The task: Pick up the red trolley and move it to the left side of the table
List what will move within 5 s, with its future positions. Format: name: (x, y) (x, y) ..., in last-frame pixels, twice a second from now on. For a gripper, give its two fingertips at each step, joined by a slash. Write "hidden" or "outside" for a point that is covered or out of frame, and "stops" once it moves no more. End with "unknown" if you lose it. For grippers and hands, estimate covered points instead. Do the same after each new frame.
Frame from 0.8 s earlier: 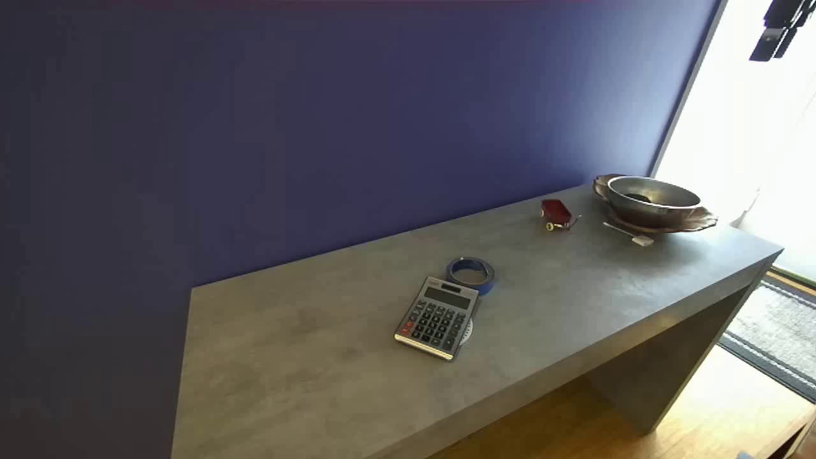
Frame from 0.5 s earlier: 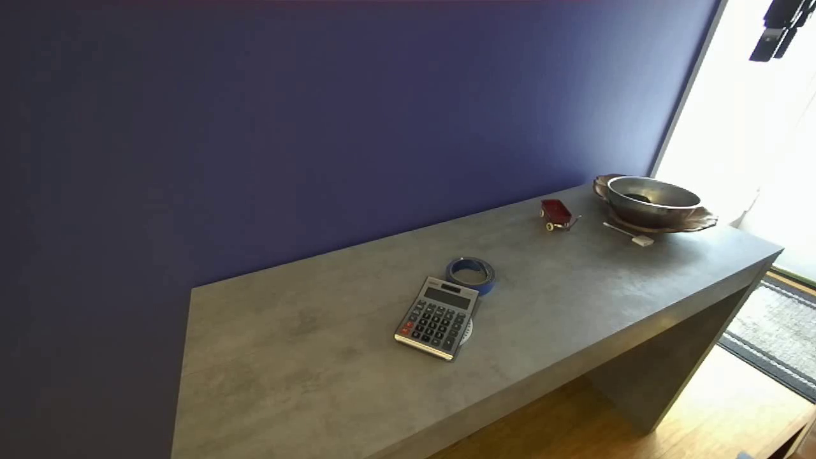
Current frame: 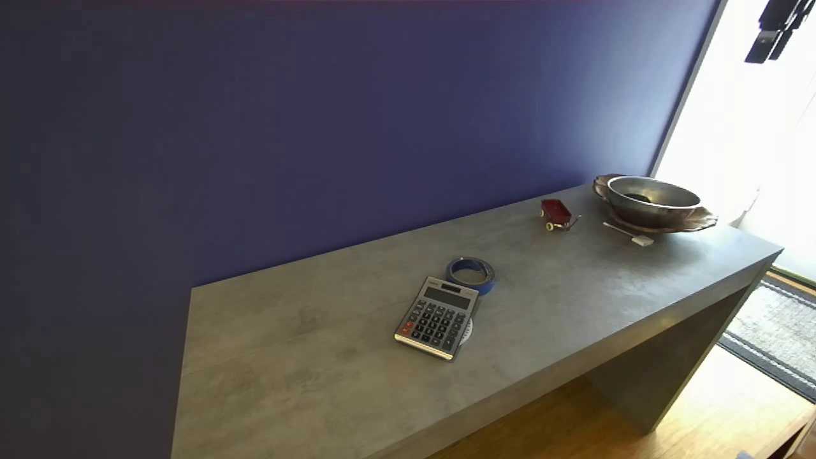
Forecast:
red toy wagon: (556, 214) (556, 214) (556, 214) (556, 214) (556, 214) (556, 214) (556, 214) (555, 214) (553, 212) (548, 209) (537, 201)
gripper: (767, 59)/(752, 63) (674, 94)/(650, 98) (615, 139)/(587, 139) (591, 177)/(564, 177) (595, 185)/(567, 184) (593, 207)/(571, 207) (584, 208)/(563, 207) (572, 213)/(565, 212) (568, 214)/(566, 213) (558, 204)/(557, 204) (546, 191)/(545, 191)

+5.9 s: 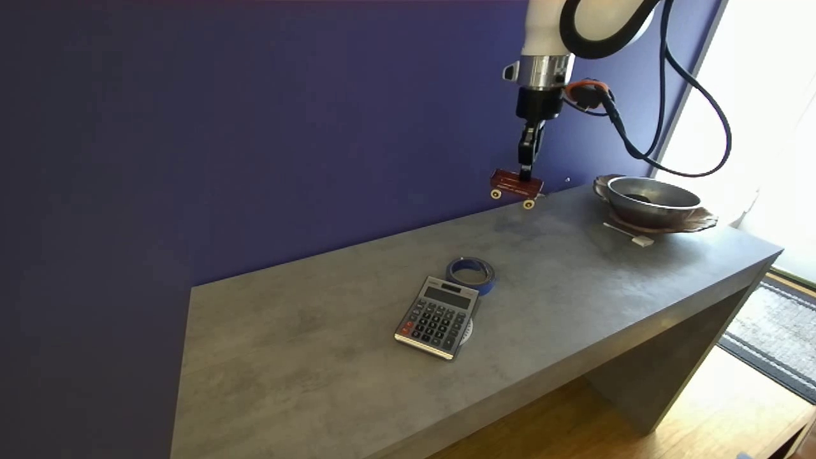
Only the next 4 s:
red toy wagon: (516, 187) (484, 184) (453, 180) (445, 189) (448, 210) (441, 226) (435, 239) (433, 247) (430, 251)
gripper: (525, 179)/(525, 180) (482, 169)/(482, 170) (454, 168)/(455, 169) (445, 178)/(446, 179) (451, 197)/(452, 198) (439, 215)/(440, 216) (433, 228)/(434, 229) (432, 230)/(438, 235) (419, 226)/(435, 241)

